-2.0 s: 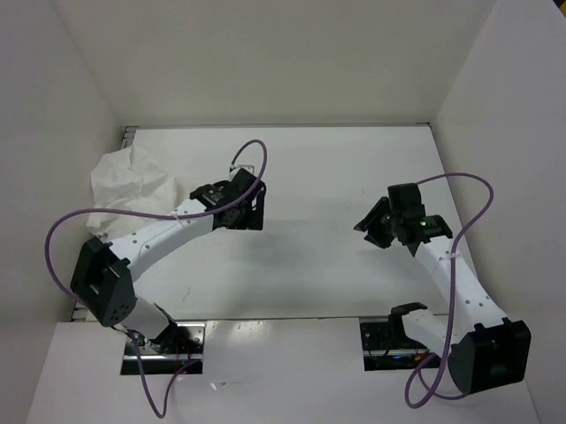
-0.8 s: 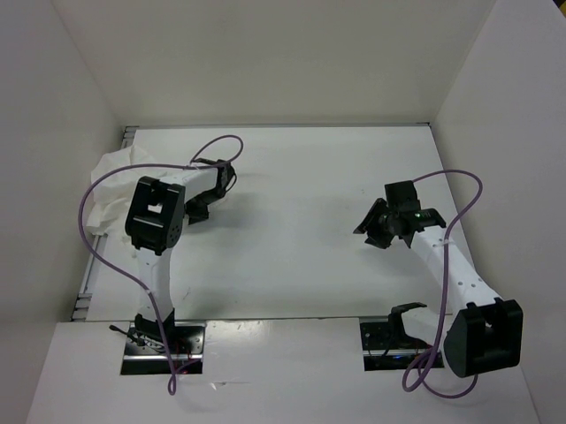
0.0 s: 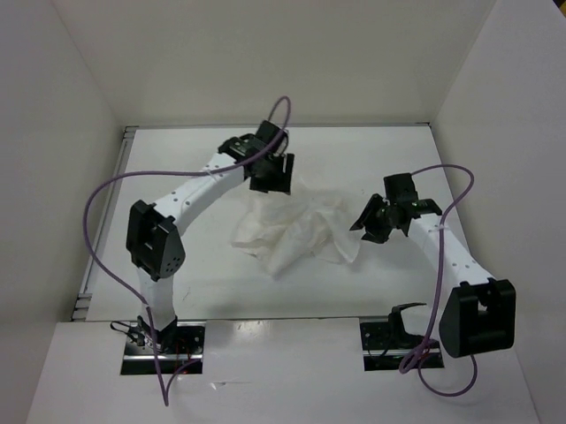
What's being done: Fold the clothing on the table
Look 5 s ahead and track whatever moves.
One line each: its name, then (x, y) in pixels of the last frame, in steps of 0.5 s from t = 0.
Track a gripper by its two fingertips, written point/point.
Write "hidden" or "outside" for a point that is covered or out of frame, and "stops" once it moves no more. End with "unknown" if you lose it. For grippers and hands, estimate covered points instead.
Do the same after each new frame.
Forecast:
white pleated skirt: (296, 230) (305, 232) (292, 235) (286, 232) (281, 232) (276, 230) (271, 225) (275, 219) (308, 230) (314, 233) (318, 234)
robot's left gripper: (269, 191)/(289, 193) (269, 203)/(278, 203) (261, 243)/(261, 243) (265, 233)/(265, 233) (254, 217)/(254, 217) (242, 215)/(242, 214) (219, 211)/(237, 202) (210, 198)/(227, 186) (234, 240)/(251, 233) (251, 266)/(266, 264) (276, 268)/(276, 268)
robot's right gripper: (352, 228)/(362, 236) (333, 247)/(343, 253) (327, 211)/(337, 214) (321, 211)/(331, 214) (311, 254)/(322, 257) (315, 259)/(320, 261) (305, 229)/(305, 229) (322, 198)/(322, 198) (362, 246)/(366, 248) (361, 249)/(367, 252) (351, 252)/(358, 255)

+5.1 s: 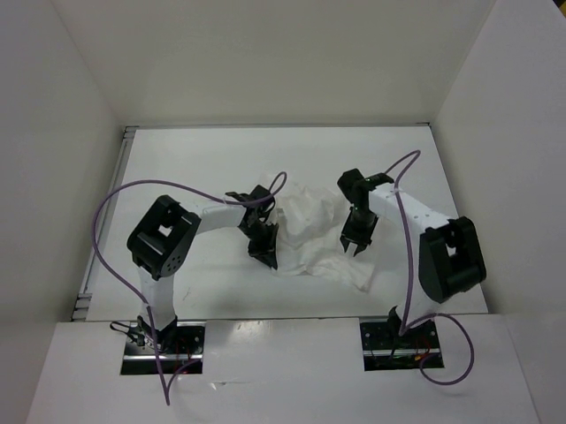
white pleated skirt: (318, 234) (299, 207) (292, 196) (295, 194) (295, 195) (294, 196) (294, 198) stops
robot's left gripper: (275, 267)/(275, 267) (248, 233)/(248, 233) (250, 239)/(250, 239) (250, 239)/(250, 239) (247, 236)/(247, 236) (230, 239)/(246, 233) (241, 240)/(254, 233) (251, 238)/(251, 238) (243, 243)/(247, 241) (230, 238)/(245, 229) (243, 230)/(243, 230)
robot's right gripper: (348, 251)/(354, 254) (325, 222)/(330, 223) (330, 210)/(339, 213) (341, 228)/(351, 229) (349, 231)/(349, 231) (360, 233)/(360, 233) (358, 236)/(358, 236) (342, 248)/(342, 248) (343, 246)/(349, 249) stops

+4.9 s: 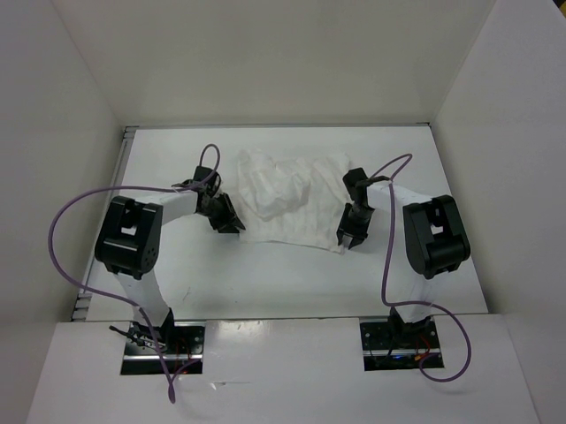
white pleated skirt: (293, 201) (293, 199) (289, 179) (289, 192) (292, 240) (294, 228) (294, 172) (290, 200) (287, 228) (286, 219) (288, 212)
robot's left gripper: (239, 231)/(243, 228) (246, 229)/(246, 229) (246, 212)/(246, 212) (232, 123)/(232, 123) (228, 191)/(228, 191) (246, 198)/(246, 198) (226, 122)/(226, 122) (236, 260)/(236, 260) (229, 250)/(229, 250) (231, 220)/(231, 220) (235, 212)/(235, 212)
robot's right gripper: (340, 243)/(349, 247) (337, 241)/(345, 245) (341, 211)/(341, 211) (360, 138)/(360, 138) (363, 196)/(363, 196) (324, 182)/(324, 182) (351, 127)/(351, 127) (339, 262)/(339, 262) (348, 268)/(348, 268) (343, 234)/(343, 234) (339, 207)/(339, 207)

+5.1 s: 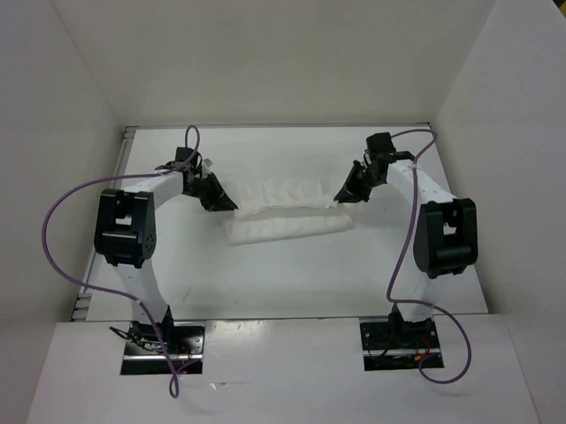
white pleated skirt: (288, 210) (289, 209) (289, 208) (289, 208) (289, 209) (288, 210) (289, 213) (290, 217) (291, 219) (294, 222) (295, 222)
robot's left gripper: (235, 208)/(236, 207) (206, 181)/(220, 166) (207, 234)/(224, 221) (227, 231)/(237, 222) (241, 230)/(241, 230) (241, 227)/(241, 227) (286, 183)/(286, 183) (272, 205)/(272, 205) (284, 211)/(284, 211) (311, 229)/(311, 229) (315, 235)/(326, 232)
robot's right gripper: (337, 199)/(338, 200) (346, 163)/(360, 171) (341, 177)/(355, 185) (338, 182)/(352, 189) (316, 217)/(316, 217) (292, 224)/(292, 224) (264, 234)/(264, 234) (296, 205)/(297, 205) (320, 234)/(321, 234) stops

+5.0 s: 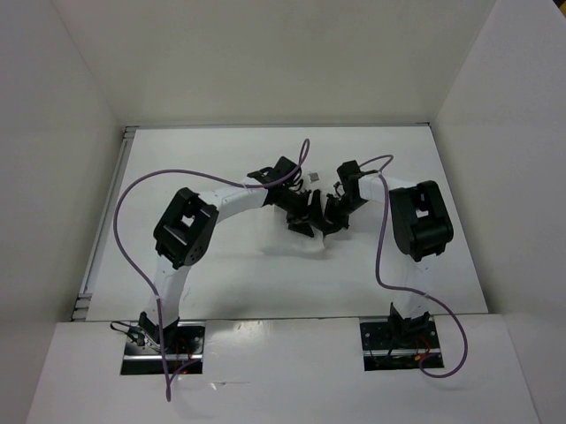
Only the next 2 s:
robot's left gripper: (315, 235)/(327, 232) (310, 199)/(323, 191) (244, 222)/(261, 212) (236, 234)/(256, 225) (229, 235)/(250, 227)
robot's right gripper: (318, 235)/(318, 235) (339, 205)/(340, 206) (317, 226)/(317, 226) (330, 232)/(332, 234) (352, 235)/(358, 240)

